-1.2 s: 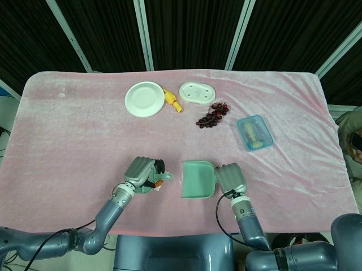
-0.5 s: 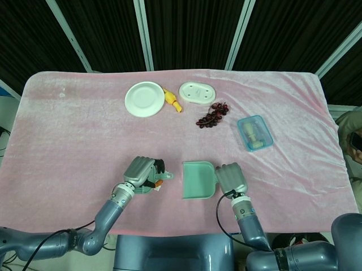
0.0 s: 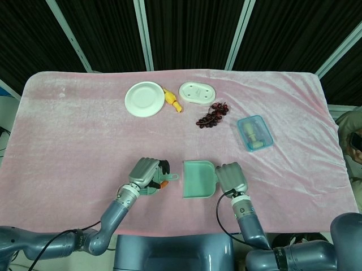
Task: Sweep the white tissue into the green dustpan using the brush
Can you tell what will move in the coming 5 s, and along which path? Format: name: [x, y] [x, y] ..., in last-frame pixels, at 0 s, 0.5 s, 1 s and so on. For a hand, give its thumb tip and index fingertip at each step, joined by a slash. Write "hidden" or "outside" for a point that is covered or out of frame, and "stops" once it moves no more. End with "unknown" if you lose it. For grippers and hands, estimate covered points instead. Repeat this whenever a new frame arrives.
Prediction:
green hand brush: [153, 180] [176, 178] [195, 174] [181, 169] [177, 173] [190, 175] [211, 174] [213, 171] [206, 163] [202, 159] [205, 166]
green dustpan: [203, 179] [205, 175] [208, 173] [210, 175] [211, 176] [211, 175] [212, 175] [213, 175] stops
left robot hand: [167, 182]/[168, 173] [190, 181]/[191, 172] [208, 177]/[208, 167] [195, 169]/[195, 160] [190, 174]/[191, 165] [204, 177]/[204, 168] [225, 178]/[226, 168] [227, 175]/[228, 165] [218, 166]/[218, 156] [212, 161]/[212, 151] [215, 169]/[216, 160]
right robot hand: [221, 175]/[218, 168] [223, 171]/[220, 164] [226, 169]/[223, 161] [228, 171]/[225, 164] [228, 172]/[226, 165] [229, 171]/[227, 164] [231, 171]/[229, 163] [232, 171]/[230, 164] stops

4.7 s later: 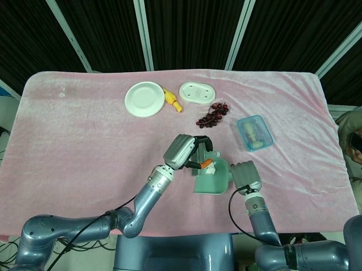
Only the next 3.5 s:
green hand brush: [201, 158] [208, 172] [201, 162] [158, 154] [116, 156] [116, 162] stops
green dustpan: [215, 176] [215, 176] [217, 177] [216, 177] [215, 178] [215, 179] [219, 188] [219, 190]
crumpled white tissue: hidden hidden hidden [204, 177] [203, 178] [204, 179] [204, 192] [202, 193]
crumpled white tissue: [210, 168] hidden hidden [211, 168] [210, 170] [210, 171] [211, 183] [211, 186]
left robot hand: [211, 160]/[212, 151] [217, 176]/[218, 167] [212, 166]/[213, 157] [170, 161]/[173, 152] [130, 162]/[133, 153] [126, 164]/[133, 146] [121, 165]/[128, 145] [116, 172]/[124, 150]
right robot hand: [234, 173]/[232, 166] [235, 172]/[232, 165] [236, 173]/[234, 166] [236, 174]/[233, 167] [235, 175]/[233, 168] [235, 176]/[233, 169] [237, 178]/[236, 169] [242, 178]/[241, 167]

